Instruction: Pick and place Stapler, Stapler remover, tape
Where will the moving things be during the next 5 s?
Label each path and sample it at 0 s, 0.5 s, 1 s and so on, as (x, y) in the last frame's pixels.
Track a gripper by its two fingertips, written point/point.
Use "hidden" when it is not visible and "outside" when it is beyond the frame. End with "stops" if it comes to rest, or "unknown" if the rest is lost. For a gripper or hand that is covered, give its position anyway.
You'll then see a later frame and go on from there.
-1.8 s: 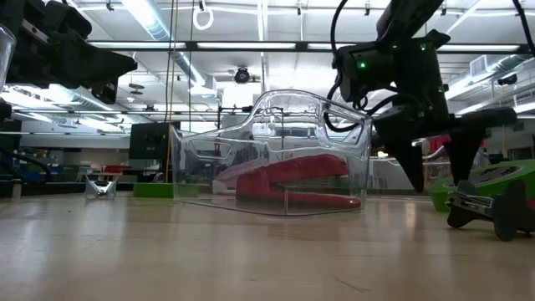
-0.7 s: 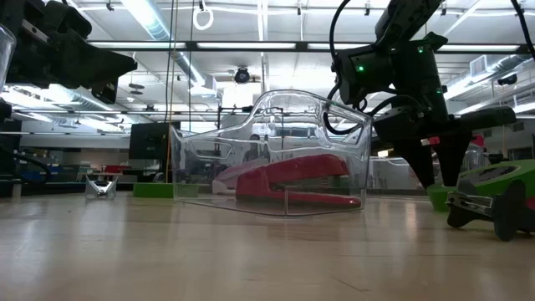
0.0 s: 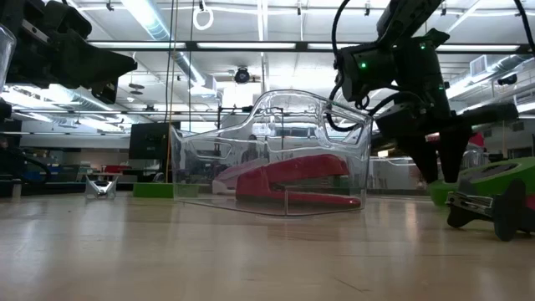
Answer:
green tape roll: (488, 182) (458, 138) (394, 94) (369, 86) (366, 94) (368, 96) (370, 99) (373, 104) (378, 111) (382, 115) (384, 118)
robot's right gripper: (454, 187)/(441, 187) (423, 144)/(413, 146) (365, 97)/(360, 99) (355, 96)/(351, 97) (356, 102)/(353, 103) (356, 102)/(354, 103) (361, 103)/(358, 105) (364, 109)/(362, 110) (373, 115)/(372, 115) (383, 119)/(383, 119) (390, 121)/(391, 121)

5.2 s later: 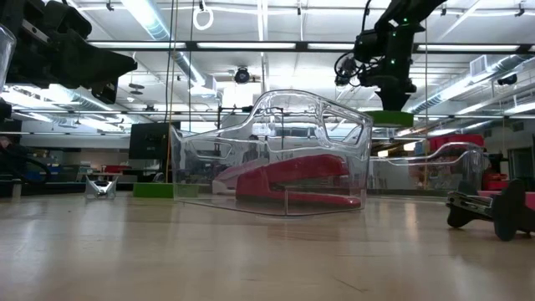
green tape roll: (385, 120) (390, 145) (392, 156) (393, 158) (393, 158) (393, 158) (393, 158) (393, 158) (393, 158) (393, 158) (392, 163)
robot's right gripper: (389, 123)/(392, 123) (393, 145)/(397, 145) (399, 154)/(403, 153) stops

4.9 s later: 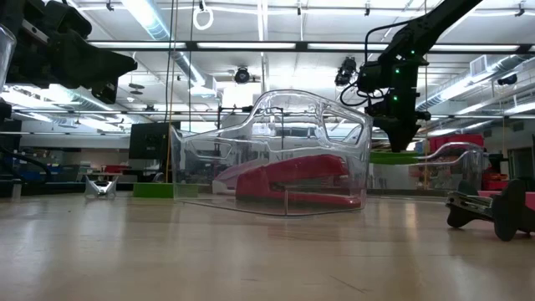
green tape roll: (393, 158) (390, 182) (390, 191) stops
robot's right gripper: (397, 155)/(401, 153) (390, 155)/(399, 154) (386, 133)/(394, 134) (394, 119)/(392, 121) (400, 109)/(382, 111) (433, 112)/(406, 116) (462, 135)/(430, 141) (494, 163)/(458, 168) (502, 194)/(466, 195) (500, 205)/(463, 203) (497, 206)/(471, 205)

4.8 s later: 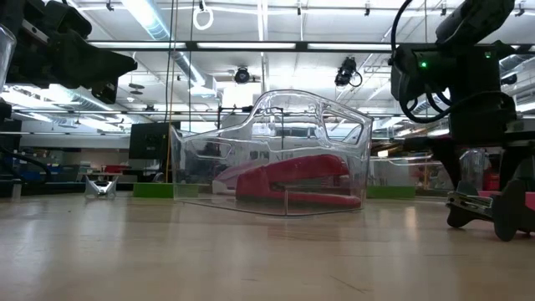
pink tape roll: (518, 201) (516, 201) (500, 191) (463, 165) (425, 140) (388, 115) (398, 125) (414, 137) (427, 152) (439, 167) (448, 180)
robot's right gripper: (501, 207)/(467, 205) (492, 206)/(474, 205) (471, 194)/(455, 193) (392, 119)/(381, 118) (374, 96)/(366, 95) (377, 115)/(373, 113) (394, 121)/(393, 119) (411, 132)/(410, 130) (434, 151)/(430, 150) (441, 156)/(436, 155) (443, 158)/(435, 156)

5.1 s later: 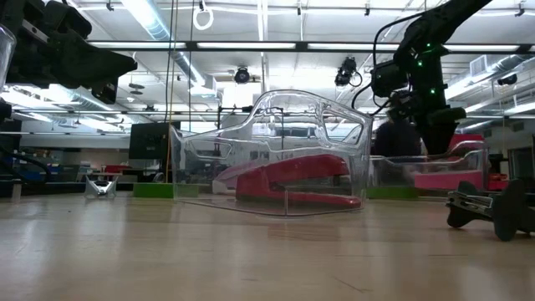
robot's right gripper: (441, 158)/(433, 156) (423, 146)/(418, 143) (368, 116)/(367, 116) (350, 99)/(344, 101) (368, 101)/(353, 106) (410, 103)/(381, 109) (446, 83)/(403, 93) (498, 73)/(441, 92) (511, 23)/(442, 58) (529, 72)/(458, 100) outside/(480, 164)

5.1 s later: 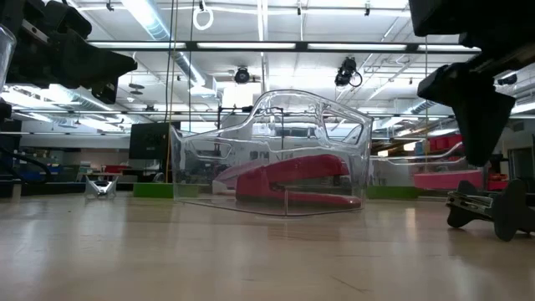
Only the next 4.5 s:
black staple remover: (494, 210) (494, 210) (491, 209) (491, 209) (493, 209) (493, 209) (493, 209) (493, 209) (490, 203) (482, 187)
robot's right gripper: outside/(477, 165) outside/(452, 162) outside/(454, 188) outside/(458, 176) outside/(452, 164) outside/(447, 178) outside/(451, 205) outside/(445, 207) (527, 216)/(454, 208) (497, 188)/(449, 191)

